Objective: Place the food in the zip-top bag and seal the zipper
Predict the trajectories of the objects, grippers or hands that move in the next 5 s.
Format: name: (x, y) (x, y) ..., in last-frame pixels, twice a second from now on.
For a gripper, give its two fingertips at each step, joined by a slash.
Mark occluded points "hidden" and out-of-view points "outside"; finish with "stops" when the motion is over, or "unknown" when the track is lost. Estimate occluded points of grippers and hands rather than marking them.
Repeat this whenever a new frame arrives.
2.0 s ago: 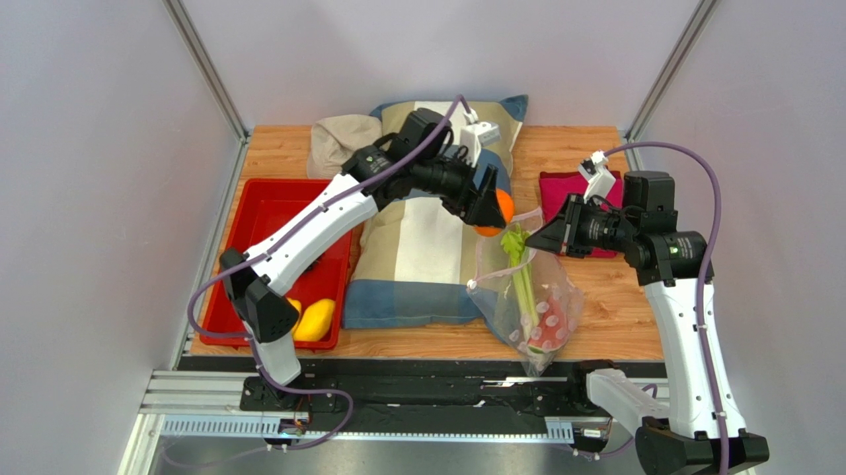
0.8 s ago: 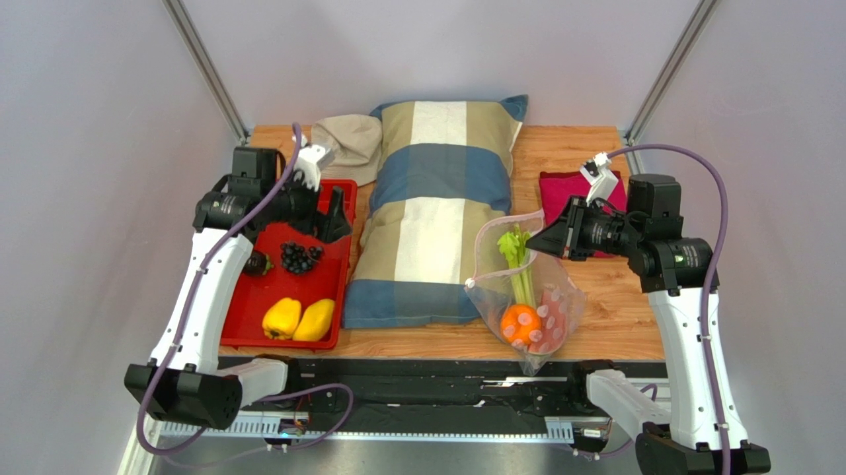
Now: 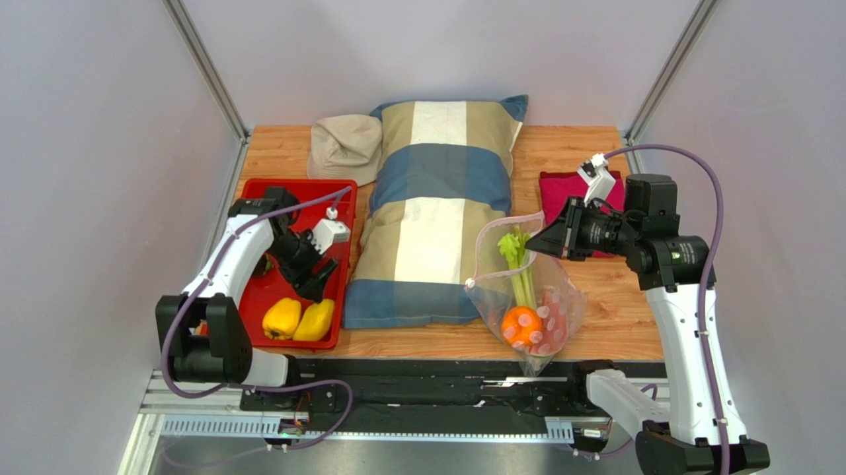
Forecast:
yellow mango: (315, 321) (309, 319) (290, 322) (288, 323) (288, 311) (379, 184) (498, 215) (512, 276) (512, 297) stops
yellow bell pepper: (282, 318) (276, 318) (257, 314) (256, 314) (254, 313) (251, 313) stops
robot's left gripper: (306, 281)/(321, 301) (308, 297)/(325, 314) (311, 295)/(320, 303) (284, 300)/(308, 321) (290, 307)/(301, 316) (368, 172)/(384, 187) (505, 200)/(518, 211) (468, 187)/(490, 204) (321, 198)/(348, 215) (306, 229)/(319, 254) (299, 242)/(308, 264)

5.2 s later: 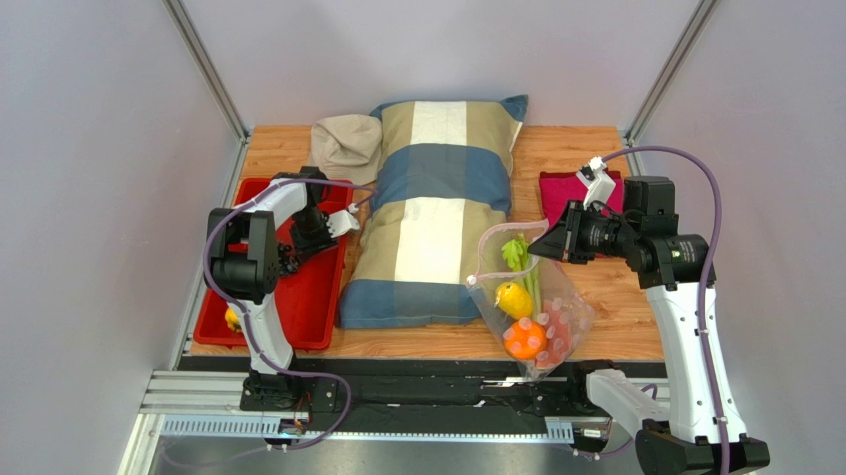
orange: (525, 339) (525, 339) (525, 339) (525, 339) (523, 338) (518, 333) (516, 331) (516, 332) (515, 330) (519, 326) (523, 316)
bunch of dark grapes: (290, 257) (292, 250) (304, 228) (337, 197) (430, 186) (506, 205) (520, 227) (520, 241) (514, 244) (494, 254) (486, 254)
clear zip-top bag: (529, 298) (529, 298) (529, 298) (529, 298) (528, 297) (525, 293) (524, 291) (525, 293) (524, 291) (526, 286) (523, 276)
green celery stalk: (527, 293) (527, 293) (527, 293) (527, 293) (527, 291) (526, 288) (527, 286) (530, 288) (529, 286) (528, 280) (522, 270)
reddish food piece: (556, 332) (556, 332) (556, 332) (556, 332) (555, 332) (549, 329) (546, 328) (547, 330) (546, 326) (548, 319) (547, 302)
robot's left gripper: (301, 254)/(304, 263) (305, 238)/(305, 238) (310, 216)/(310, 216) (324, 169)/(324, 169) (437, 152)/(437, 152) (529, 174)/(529, 174) (540, 192)/(540, 192) (544, 212)/(544, 212) (530, 215)/(545, 220) (371, 167)/(395, 183) (256, 247)/(288, 261)

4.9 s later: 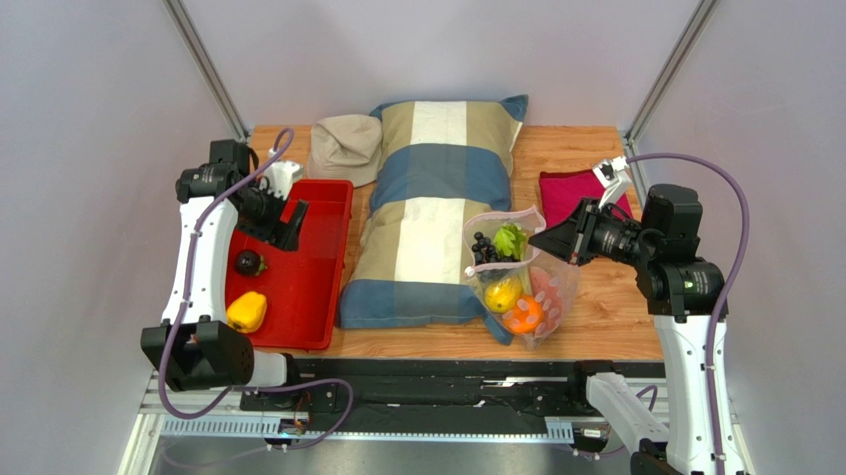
yellow bell pepper: (245, 313) (245, 313) (246, 310) (252, 305) (278, 228) (404, 159) (485, 190) (521, 223) (546, 269) (552, 275) (557, 284)
reddish food piece: (546, 301) (552, 309) (554, 313) (555, 313) (555, 313) (558, 315) (555, 310) (551, 306) (548, 306) (550, 307) (555, 318)
robot's left gripper: (265, 235)/(297, 248) (228, 284)/(260, 299) (232, 304)/(264, 316) (251, 297)/(269, 301) (275, 213)/(294, 218) (402, 134)/(417, 144) (496, 178)/(507, 178) (518, 212)/(531, 210) (480, 215)/(501, 214) (305, 181)/(334, 200) (254, 224)/(263, 256)

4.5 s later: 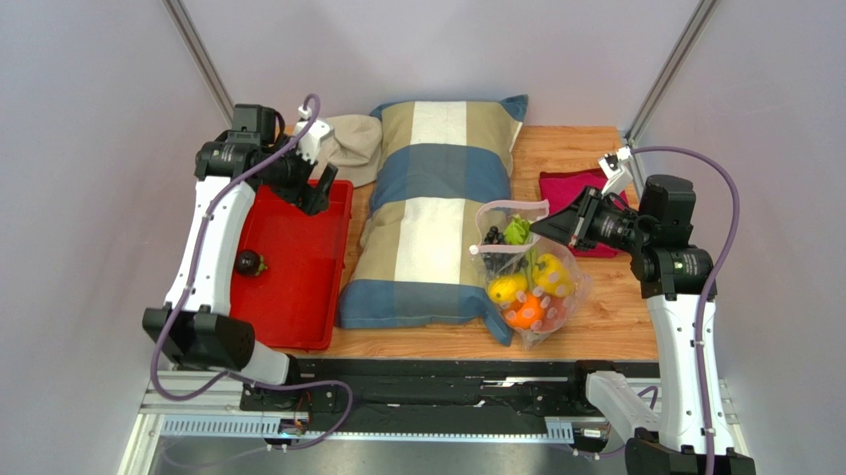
orange: (524, 311) (530, 321) (533, 326) (534, 327) (534, 327) (534, 328) (535, 331) (531, 333) (518, 333) (514, 341) (499, 373)
yellow mango: (508, 288) (512, 297) (514, 303) (514, 305) (514, 305) (514, 306) (516, 310) (513, 311) (502, 309) (492, 322) (479, 355)
bunch of dark grapes: (496, 248) (499, 258) (502, 264) (502, 265) (502, 265) (502, 266) (500, 271) (499, 271) (495, 270) (486, 280) (467, 317)
yellow bell pepper: (553, 276) (557, 285) (559, 290) (559, 290) (559, 290) (559, 291) (558, 293) (558, 295) (559, 301) (548, 302) (523, 325)
dark purple mangosteen: (250, 264) hidden hidden hidden hidden hidden (454, 183) (522, 254) (540, 304) (531, 311) (511, 337)
clear zip-top bag: (529, 272) (532, 282) (534, 286) (535, 288) (535, 288) (535, 288) (535, 292) (533, 293) (526, 293) (512, 300) (492, 329)
green celery stalk: (525, 264) (529, 273) (531, 277) (533, 278) (533, 278) (533, 279) (531, 283) (530, 284) (525, 284) (512, 291) (487, 321)
reddish food piece: (550, 307) (555, 318) (559, 324) (560, 326) (560, 326) (561, 326) (563, 329) (559, 330) (544, 334) (536, 337) (520, 367)
robot's left gripper: (298, 186)/(327, 206) (254, 227)/(262, 258) (254, 235)/(255, 264) (247, 249)/(247, 277) (249, 259)/(249, 276) (311, 151)/(320, 172) (465, 183)/(474, 196) (518, 231)/(529, 241) (488, 222)/(495, 245) (446, 236)/(430, 283) (456, 319)/(456, 319)
robot's right gripper: (532, 226)/(532, 226) (529, 229)/(529, 229) (530, 230)/(530, 230) (530, 231)/(530, 231) (531, 231)/(531, 231) (532, 233)/(532, 233) (533, 239)/(533, 239) (534, 242)/(534, 242) (534, 248)/(534, 248) (529, 266)/(529, 266) (506, 295)/(506, 295)

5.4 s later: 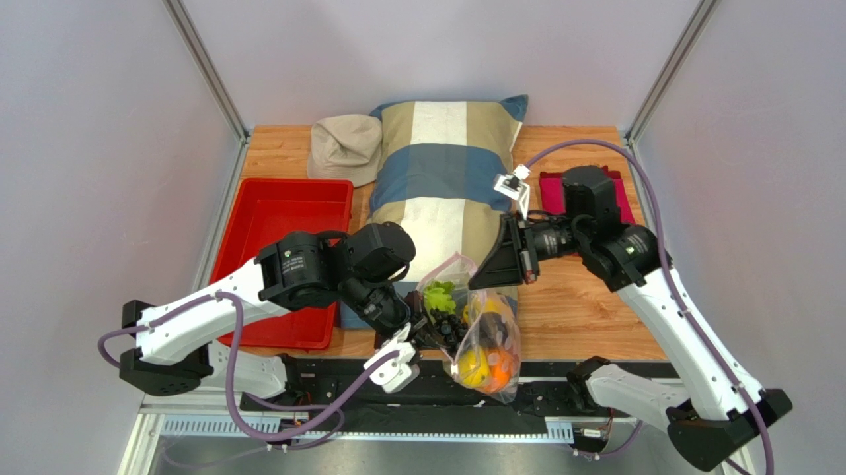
orange: (496, 369) (486, 368) (488, 353) (489, 346) (489, 346) (489, 347) (489, 346) (489, 346) (490, 346) (492, 343) (483, 335)
yellow mango: (475, 365) (475, 355) (480, 339) (481, 335) (481, 334) (481, 335) (481, 334) (482, 334) (484, 334) (483, 334) (473, 324)
bunch of dark grapes: (447, 329) (447, 325) (448, 320) (447, 318) (447, 318) (447, 320) (447, 320) (447, 319) (448, 319) (448, 323) (434, 310)
yellow bell pepper: (488, 315) hidden (431, 354) stops
clear zip-top bag: (471, 327) (458, 335) (454, 329) (455, 325) (455, 325) (455, 325) (455, 325) (456, 325) (458, 326) (455, 327) (444, 320)
green celery stalk: (456, 323) (438, 348) (439, 355) (442, 354) (442, 354) (442, 354) (442, 354) (442, 353) (443, 352) (443, 352) (436, 349)
reddish food piece: (508, 359) (457, 370) (442, 370) stops
robot's left gripper: (444, 350)/(444, 350) (471, 317)/(471, 317) (482, 280)/(482, 280) (481, 284)/(481, 284) (482, 285)/(482, 285) (476, 271)/(475, 297) (512, 254)/(509, 281) (510, 282)/(510, 282) (457, 274)/(457, 274) (396, 282)/(396, 282) (366, 286)/(366, 286)
robot's right gripper: (469, 284)/(469, 284) (454, 231)/(459, 220) (516, 292)/(522, 269) (511, 294)/(516, 277) (503, 289)/(503, 289) (505, 289)/(505, 289) (506, 289)/(506, 289) (508, 289)/(508, 289) (514, 287)/(514, 287) (518, 288)/(518, 288) (522, 292)/(522, 292)

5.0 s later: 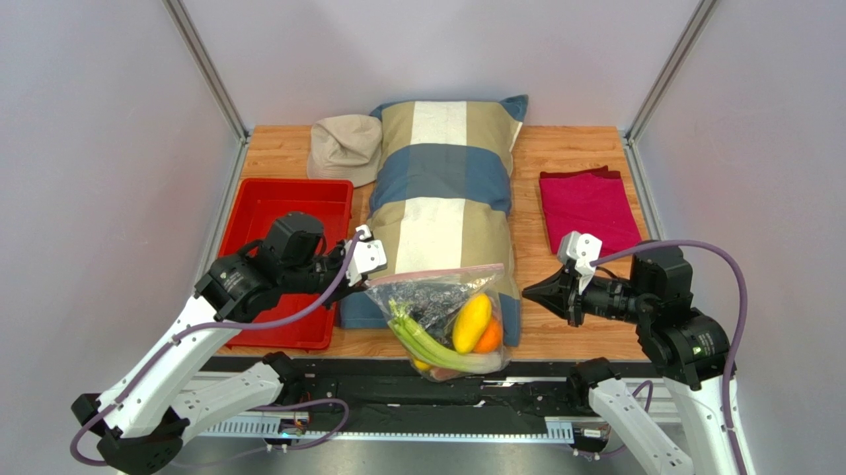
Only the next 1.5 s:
robot's left gripper: (367, 285)/(367, 285) (373, 250)/(378, 265) (325, 190)/(354, 220) (309, 216)/(339, 223)
robot's right gripper: (522, 292)/(522, 292) (518, 288)/(520, 284) (515, 279)/(542, 248) (516, 245)/(550, 234)

